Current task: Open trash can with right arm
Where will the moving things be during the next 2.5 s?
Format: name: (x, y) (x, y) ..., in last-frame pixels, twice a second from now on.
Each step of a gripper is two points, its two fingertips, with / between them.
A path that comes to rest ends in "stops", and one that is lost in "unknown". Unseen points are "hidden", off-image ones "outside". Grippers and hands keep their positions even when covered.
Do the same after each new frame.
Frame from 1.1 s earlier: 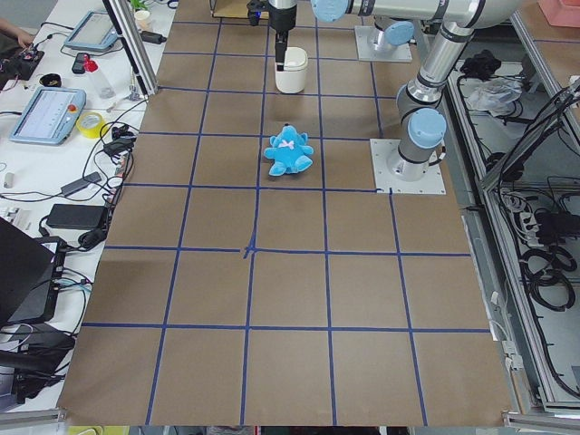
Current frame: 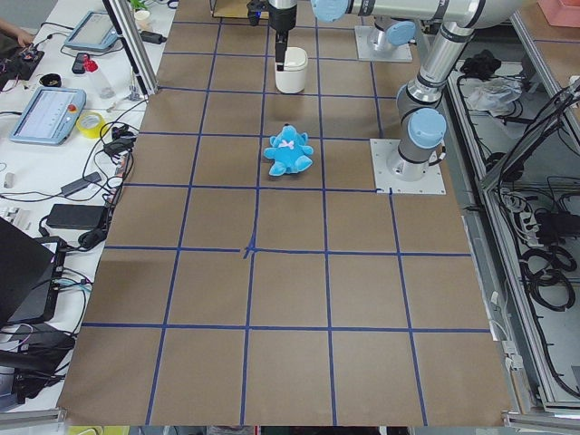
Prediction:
right gripper: outside (286, 30)/(286, 28) (287, 36)/(287, 34) (288, 47)/(288, 45) (288, 51)/(288, 49) (287, 40)/(287, 38)

